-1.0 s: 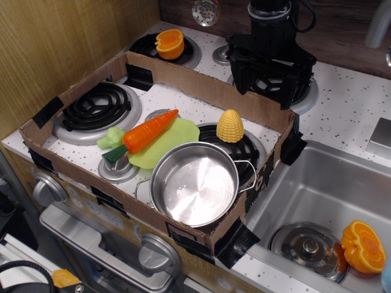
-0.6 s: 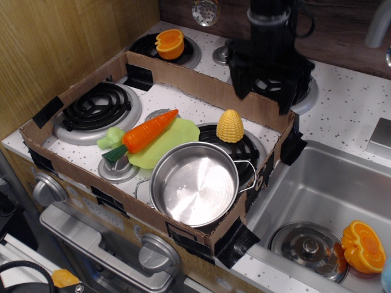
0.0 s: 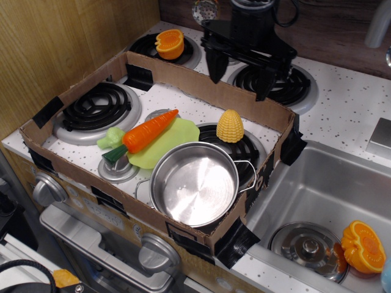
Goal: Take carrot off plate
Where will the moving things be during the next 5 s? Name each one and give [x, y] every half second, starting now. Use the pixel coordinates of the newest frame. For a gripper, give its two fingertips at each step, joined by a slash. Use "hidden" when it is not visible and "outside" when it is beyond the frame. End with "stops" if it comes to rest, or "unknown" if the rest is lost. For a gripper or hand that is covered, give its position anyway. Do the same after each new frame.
orange toy carrot: [143, 135] [143, 135] [143, 135] [143, 135] [143, 135] [144, 134] [147, 125] [153, 100] [157, 79] [181, 70] [162, 70]
black robot gripper: [216, 83]/[259, 101] [153, 95]/[193, 113] [126, 109]/[160, 127] [125, 124]/[157, 143] [132, 134]/[159, 152] [135, 134]/[156, 148] [138, 125]/[158, 136] [142, 105]/[167, 111] [148, 82]/[170, 92] [177, 70]/[190, 82] [160, 70]/[167, 83]

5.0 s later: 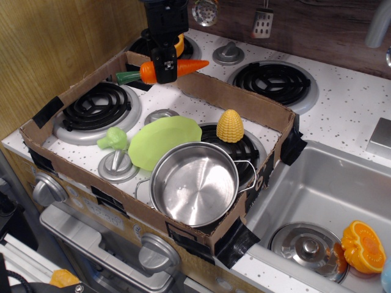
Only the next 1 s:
orange toy carrot: [162, 70] [157, 80] [154, 93]
black robot gripper: [160, 70]/[167, 83] [154, 79]/[160, 93] [152, 90]/[156, 105]

